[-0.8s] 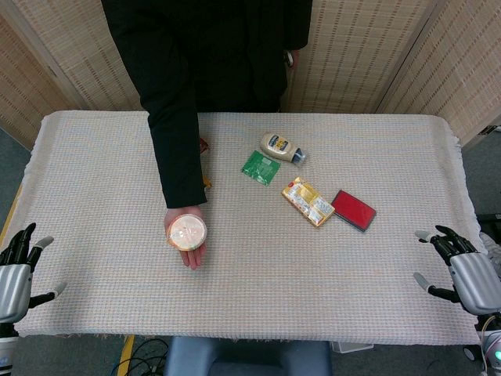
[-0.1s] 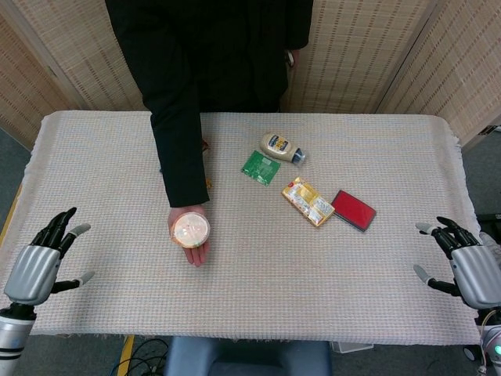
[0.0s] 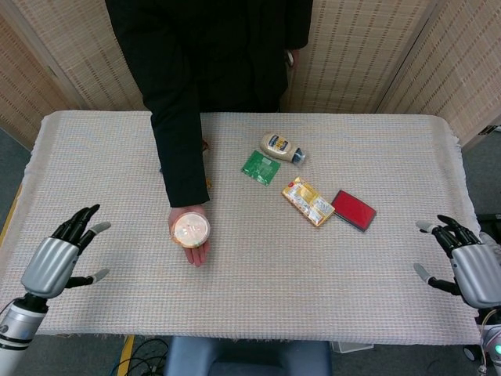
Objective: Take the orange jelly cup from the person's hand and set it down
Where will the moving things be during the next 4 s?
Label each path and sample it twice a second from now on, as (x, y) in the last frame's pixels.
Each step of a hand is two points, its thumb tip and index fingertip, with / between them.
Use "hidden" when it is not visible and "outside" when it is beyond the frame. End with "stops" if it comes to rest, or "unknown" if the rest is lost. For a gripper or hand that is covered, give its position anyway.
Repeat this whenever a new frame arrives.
orange jelly cup: (190, 230) (191, 229) (192, 230) (188, 233) (190, 233) (140, 242) (124, 239) (135, 234) (143, 234)
left robot hand: (109, 270)/(110, 224) (160, 266)/(187, 225) (179, 252)/(200, 219) (175, 251)/(205, 217) (178, 250)/(205, 214) (132, 262)/(157, 222) (120, 258)/(139, 220) (126, 255)/(144, 206) (107, 253)/(106, 200)
right robot hand: (414, 264)/(416, 223) (420, 264)/(423, 223) stops

